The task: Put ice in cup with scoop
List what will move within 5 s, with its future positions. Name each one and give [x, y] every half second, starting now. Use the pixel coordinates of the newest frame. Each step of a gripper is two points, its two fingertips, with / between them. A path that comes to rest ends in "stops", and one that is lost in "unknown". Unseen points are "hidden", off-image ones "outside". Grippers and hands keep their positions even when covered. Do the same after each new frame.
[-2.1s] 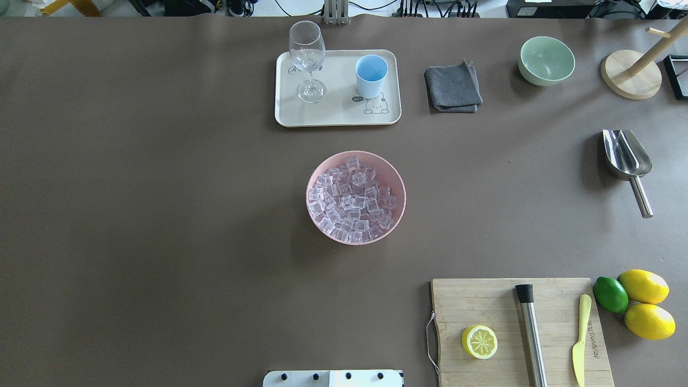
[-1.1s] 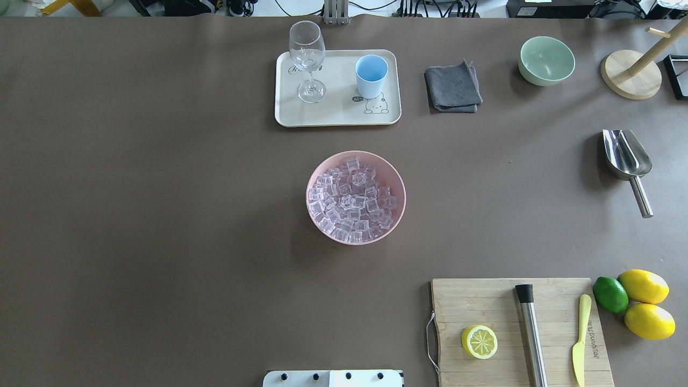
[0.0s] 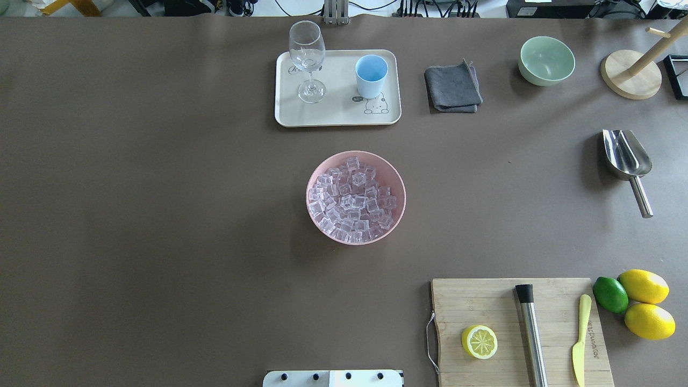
metal scoop: [629, 164] [629, 164] [629, 164] [629, 164] [629, 164] [627, 164] [620, 161] [617, 158] [600, 134] [555, 126] [500, 136]
robot's left gripper: outside [33, 111]/[62, 136] [111, 119]/[131, 152] [184, 152]/[192, 192] [227, 171]/[229, 211] [261, 191]/[257, 230] [278, 193]/[276, 231] [296, 190]/[296, 226] [302, 183]/[303, 219] [307, 188]/[307, 224] [305, 191]/[305, 228]
robot's right gripper: outside [662, 181]/outside [632, 189]/[673, 193] [624, 195]/[659, 200] [620, 199]/[638, 202] [627, 208]/[638, 209] [628, 209]/[637, 209] [638, 189]/[646, 184] [639, 168]/[646, 161] [593, 156]/[597, 147] [544, 160]/[547, 149]

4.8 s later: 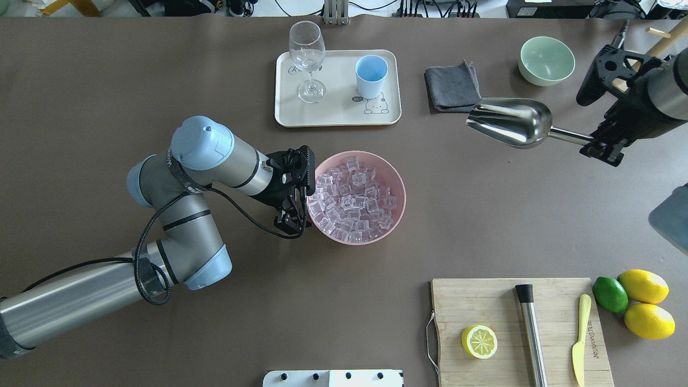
metal scoop: [522, 125] [467, 152] [450, 177] [434, 191] [422, 194] [413, 196] [405, 198] [397, 200] [393, 200] [388, 201] [383, 200]
robot's right gripper: [559, 152]/[563, 142] [524, 170]/[526, 159] [509, 183]/[510, 171] [494, 182]/[494, 170] [475, 185]/[475, 173] [463, 187]/[463, 175] [446, 192]/[446, 181] [443, 196]/[443, 185] [447, 204]/[447, 194] [440, 212]/[441, 202] [436, 215]/[438, 205]

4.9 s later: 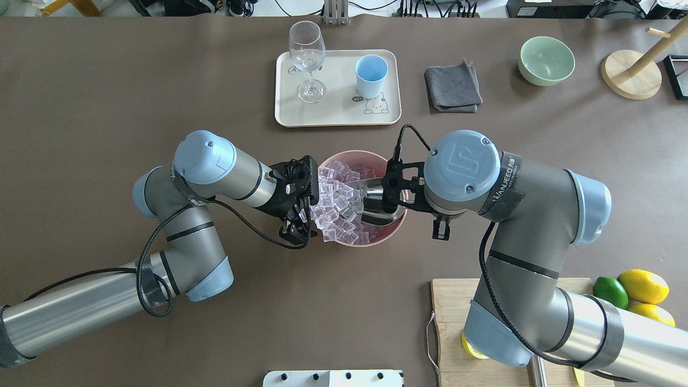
metal scoop: [384, 201] [380, 196] [377, 188] [375, 183] [379, 177] [381, 169] [388, 152] [394, 126] [398, 98] [402, 71] [405, 69]
clear ice cube: [331, 234] [337, 250] [332, 276] stops
clear ice cube: [325, 223] [335, 229] [339, 253] stops
clear ice cube: [334, 169] [332, 168] [334, 160] [334, 152] [291, 144] [279, 142] stops
small heap of clear ice cubes: [346, 199] [346, 195] [347, 186] [345, 180] [349, 172] [353, 162] [362, 142] [370, 117] [376, 92] [381, 67] [377, 68]
robot's left gripper: [311, 198]/[313, 235] [310, 197]/[311, 234] [310, 196]/[311, 233] [309, 196]/[311, 232] [309, 195]/[311, 231] [311, 194]/[313, 231] [308, 195]/[311, 232] [275, 191]/[280, 227] [220, 176]/[229, 213] [92, 117]/[122, 142] outside
robot's right gripper: [437, 215]/[438, 205] [433, 210]/[435, 200] [428, 206]/[431, 197] [425, 209]/[428, 200] [426, 207]/[430, 198] [426, 205]/[430, 197] [432, 181]/[438, 175] [442, 126]/[449, 120] [433, 103]/[440, 97] [444, 96]/[450, 89] [444, 89]/[451, 83]

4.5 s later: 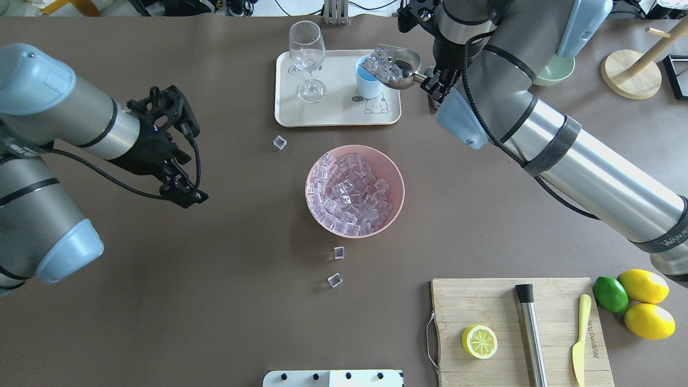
metal scoop: [402, 69] [405, 69] [409, 69] [414, 69] [464, 69] [501, 76] [580, 120] [637, 154] [639, 161] [636, 163] [633, 166]
small heap of clear ice cubes: [382, 66] [377, 68] [372, 71] stops
robot's left gripper: [80, 111]/[112, 135] outside outside outside outside outside outside outside outside outside outside
robot's right gripper: [444, 95]/[450, 89] [444, 89]/[451, 82] [448, 87]/[455, 80] [454, 87]/[461, 79] [516, 102]/[524, 95] [596, 154]/[606, 152] [638, 192]/[648, 192] [645, 202]/[654, 202] [645, 206]/[654, 206] [636, 204]/[661, 205] [646, 201]/[685, 201]

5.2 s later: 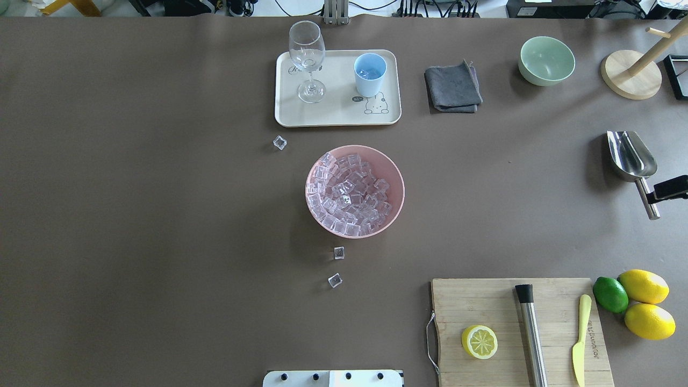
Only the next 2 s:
robot's right gripper: [668, 195]/outside outside outside outside outside

